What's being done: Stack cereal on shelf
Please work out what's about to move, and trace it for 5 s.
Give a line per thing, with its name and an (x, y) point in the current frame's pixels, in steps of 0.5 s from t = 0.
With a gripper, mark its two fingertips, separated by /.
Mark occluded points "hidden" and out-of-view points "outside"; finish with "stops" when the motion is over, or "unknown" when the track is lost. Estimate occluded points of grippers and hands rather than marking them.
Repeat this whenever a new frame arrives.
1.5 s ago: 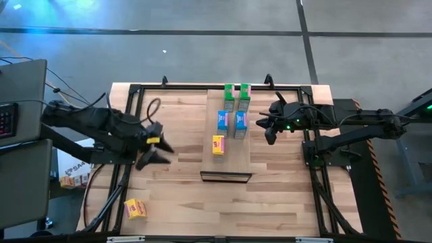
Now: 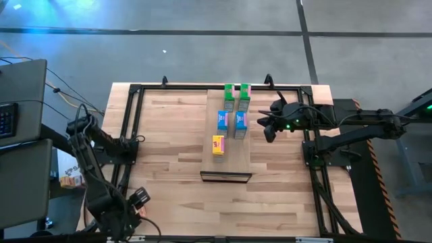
yellow cereal box: (135, 209) hidden hidden (164, 209) (222, 180) (240, 166) (245, 157) (248, 151) (248, 151) (247, 151) (244, 152)
robot's left gripper: (136, 208)/(125, 216) (138, 203)/(128, 212) (142, 203)/(135, 209) (151, 201)/(146, 207) (214, 179)/(212, 187) (238, 156)/(241, 161) (236, 149)/(240, 154) stops
robot's right gripper: (257, 121)/(257, 121) (258, 122)/(258, 122) (258, 124)/(258, 124) (256, 131)/(256, 131) (275, 129)/(275, 129) (279, 127)/(279, 127) (280, 134)/(280, 134) (274, 151)/(274, 151) (265, 163)/(265, 163) (256, 160)/(256, 160) (253, 156)/(253, 156)

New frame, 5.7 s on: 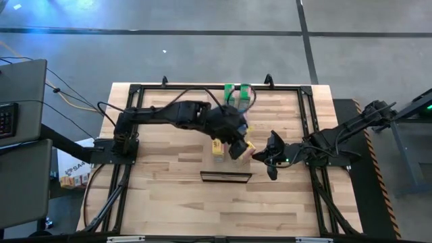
robot's left gripper: (243, 137)/(248, 145) (243, 135)/(245, 141) (235, 147)/(235, 147) (234, 157)/(234, 157) (195, 135)/(195, 135) (177, 132)/(177, 132) (162, 132)/(162, 132) (159, 135)/(159, 135) (162, 140)/(162, 140) stops
robot's right gripper: (252, 157)/(252, 157) (252, 156)/(252, 156) (249, 155)/(249, 155) (249, 154)/(249, 154) (246, 147)/(246, 147) (250, 137)/(250, 137) (251, 135)/(251, 135) (251, 139)/(251, 139) (259, 130)/(259, 130) (269, 131)/(269, 131) (274, 139)/(274, 139)

